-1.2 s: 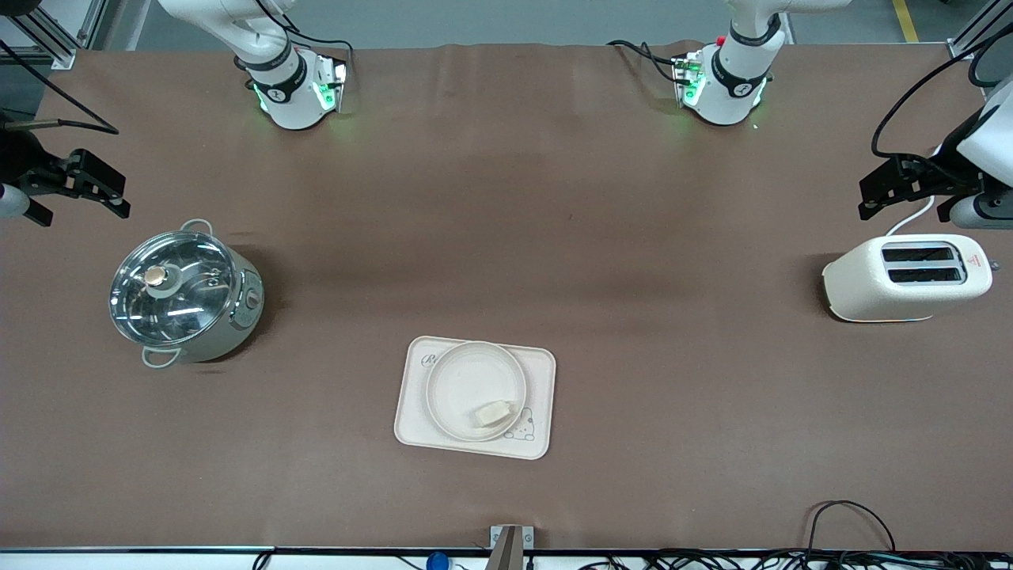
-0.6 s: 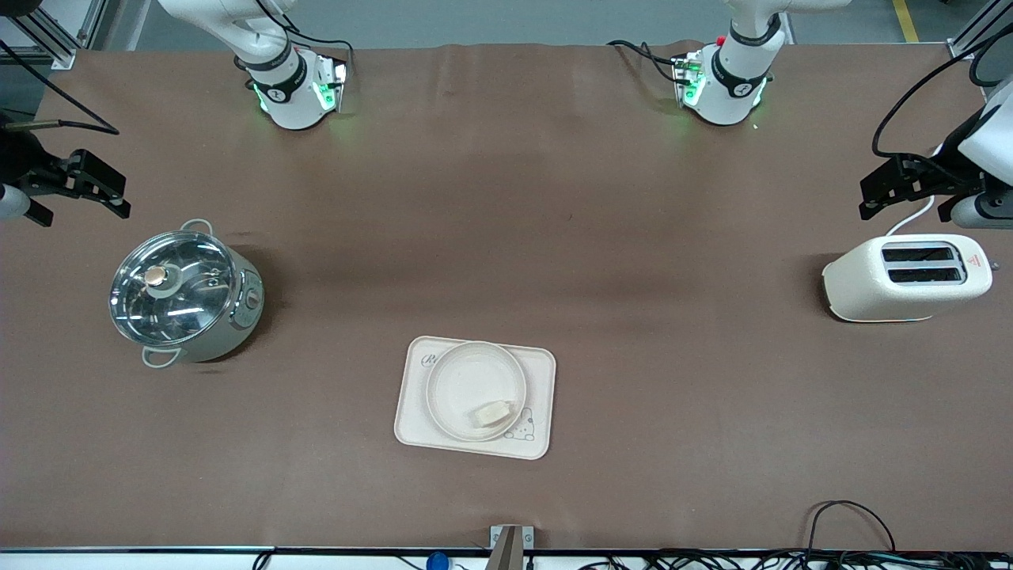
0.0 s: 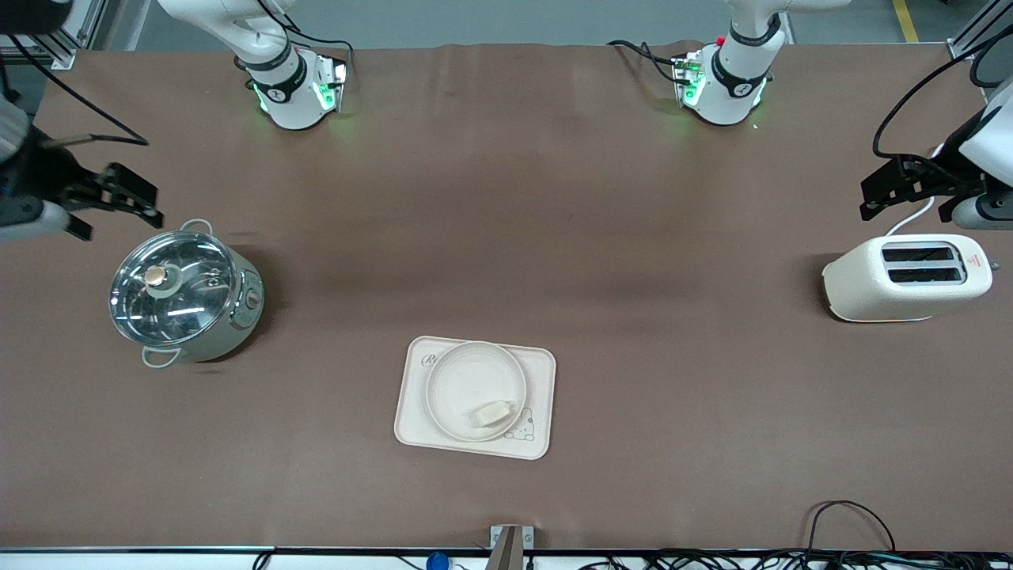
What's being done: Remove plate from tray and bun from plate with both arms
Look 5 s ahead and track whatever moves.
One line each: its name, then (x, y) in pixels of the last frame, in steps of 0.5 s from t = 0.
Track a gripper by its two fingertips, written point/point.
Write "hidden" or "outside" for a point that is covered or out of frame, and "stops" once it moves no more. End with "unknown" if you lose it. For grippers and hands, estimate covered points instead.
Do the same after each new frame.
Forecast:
round cream plate: (476, 389) (476, 389) (476, 389) (476, 389) (476, 389) (478, 390) (483, 391) (491, 385) (503, 330) (502, 275) (501, 274)
small pale bun: (492, 413) (492, 413) (492, 413) (492, 413) (492, 413) (492, 414) (488, 418) (489, 413) (499, 355) (503, 298) hidden
robot's left gripper: (866, 214)/(939, 216) (867, 214)/(939, 216) (867, 214)/(939, 216) (868, 215)/(940, 216) (868, 215)/(940, 216) (868, 215)/(940, 216) (868, 215)/(940, 216) (868, 215)/(940, 216) (863, 217)/(935, 218) (847, 213)/(915, 215) (708, 247)/(764, 246)
robot's right gripper: (94, 235)/(160, 223) (261, 311)/(313, 304) (354, 343)/(398, 350) (407, 358)/(446, 365) (419, 374)/(451, 381) (426, 380)/(445, 385) (430, 386)/(432, 386) (443, 378)/(445, 378) (458, 312)/(460, 312) (455, 271)/(456, 271) (446, 269)/(463, 269)

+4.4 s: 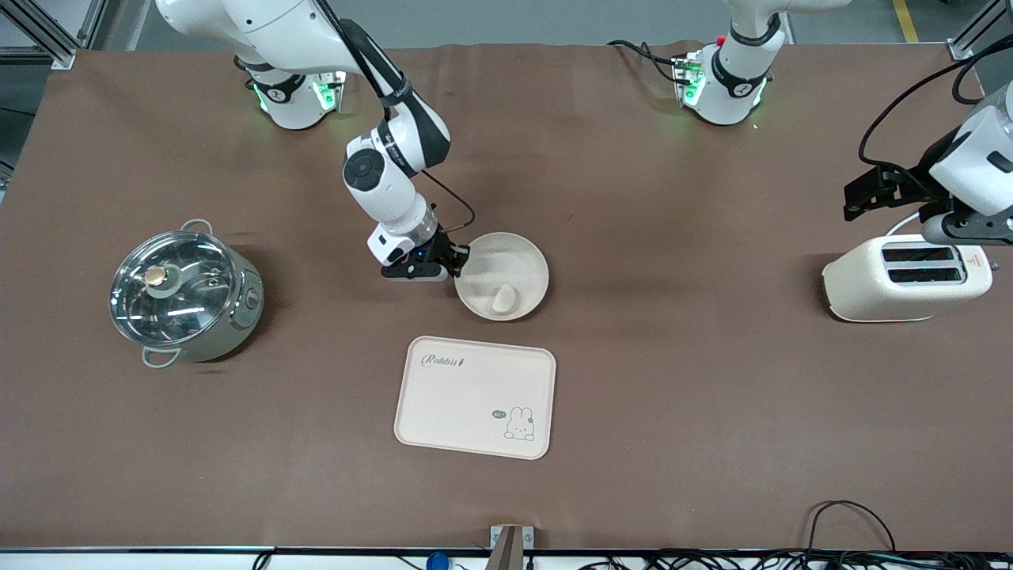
small pale bun: (503, 298) hidden hidden hidden hidden hidden hidden hidden (714, 352) (709, 351) (703, 350)
robot's left gripper: (849, 215)/(918, 217) (736, 240)/(793, 240) (567, 283)/(615, 279) (482, 299)/(523, 301) (476, 299)/(515, 299) (487, 301)/(504, 301) (509, 299)/(513, 299) (645, 336)/(648, 336) (721, 356)/(726, 357) (700, 354)/(734, 361) (723, 368)/(773, 379)
robot's right gripper: (456, 273)/(457, 273) (448, 269)/(462, 269) (405, 273)/(444, 272) (178, 288)/(231, 284) (31, 286)/(95, 276) (30, 290)/(96, 277) (34, 291)/(100, 278) (33, 286)/(99, 274) (65, 266)/(123, 268) (76, 266)/(136, 265) (77, 266)/(137, 265)

